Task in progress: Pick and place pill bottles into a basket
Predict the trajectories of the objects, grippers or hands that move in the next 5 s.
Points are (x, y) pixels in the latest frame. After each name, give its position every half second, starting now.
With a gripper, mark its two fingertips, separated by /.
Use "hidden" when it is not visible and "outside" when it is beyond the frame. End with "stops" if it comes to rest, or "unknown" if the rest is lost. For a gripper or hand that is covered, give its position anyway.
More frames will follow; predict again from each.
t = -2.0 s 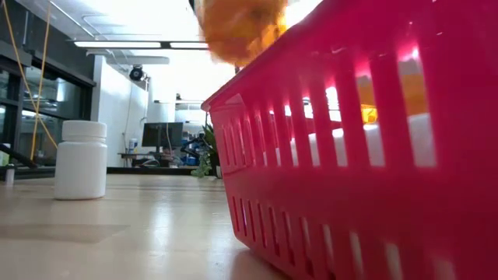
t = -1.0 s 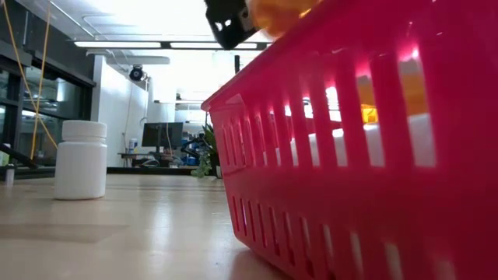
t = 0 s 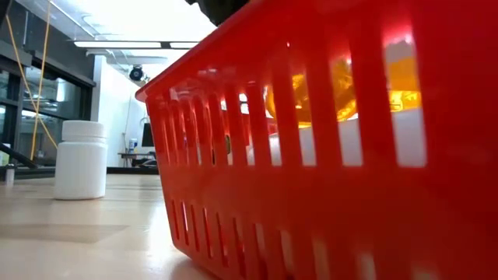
orange pill bottle: (311, 95) (268, 119) stops
robot's left gripper: (345, 76)/outside (337, 87)/outside (357, 38)/outside (315, 58)/(323, 17) (281, 9)/outside (241, 17)/outside (216, 3)/outside (189, 0)/outside (150, 3)/outside (125, 4)/outside (113, 54)/(91, 11)

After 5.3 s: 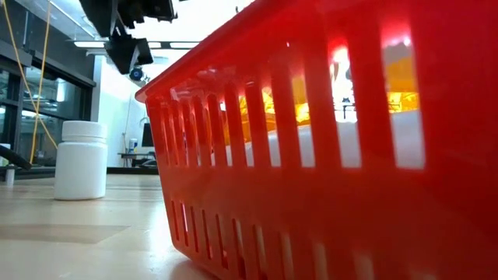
robot's left gripper: (125, 73)/(105, 34) (121, 94)/(102, 58) (117, 105)/(93, 65) (121, 125)/(97, 98) (103, 123)/(73, 91) (109, 127)/(82, 102) (102, 130)/(74, 102) (105, 130)/(78, 104) (102, 136)/(72, 108) (100, 143)/(71, 121) (109, 162)/(81, 147)

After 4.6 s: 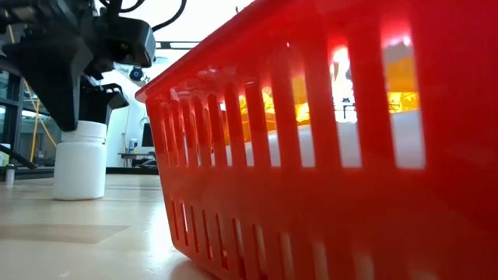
white pill bottle: (80, 160) (82, 160) (82, 160) (82, 159) (86, 148) (152, 66) (244, 14) hidden hidden hidden (286, 54)
robot's left gripper: (101, 148)/(73, 129) (111, 163)/(84, 148) (112, 167)/(85, 153) (106, 173)/(83, 163) (104, 169)/(82, 158) (165, 99)/(150, 71) outside outside (375, 30)/outside (367, 106)/(400, 57) (359, 108)/(393, 44)

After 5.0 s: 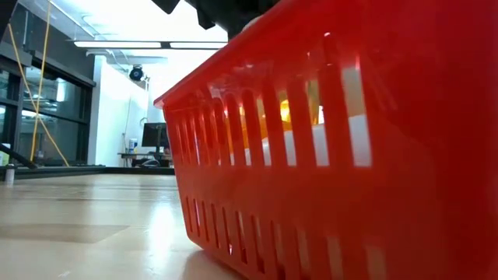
white pill bottle: (286, 54) (283, 56) (342, 90) stops
robot's left gripper: (359, 108)/(393, 44) (365, 104)/(404, 22) (390, 64)/outside (339, 40)/outside outside outside outside outside stops

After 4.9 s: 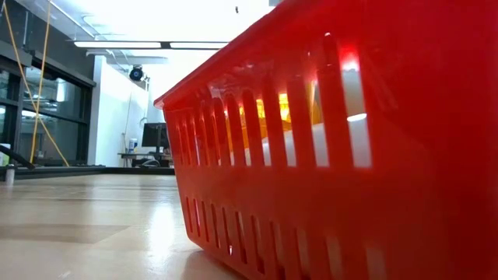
robot's right gripper: outside outside outside outside outside outside outside outside (362, 45)/(362, 45) (292, 45)/(292, 45) (287, 34)/(276, 42)

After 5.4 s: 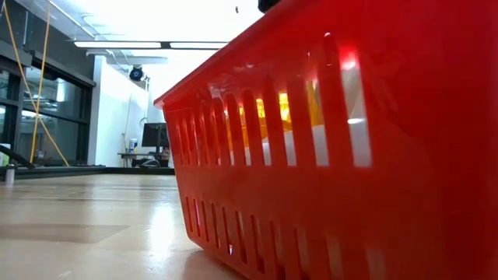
robot's right gripper: (296, 24)/(264, 51) (284, 27)/(255, 49) outside outside outside outside outside outside outside outside outside/(404, 3)

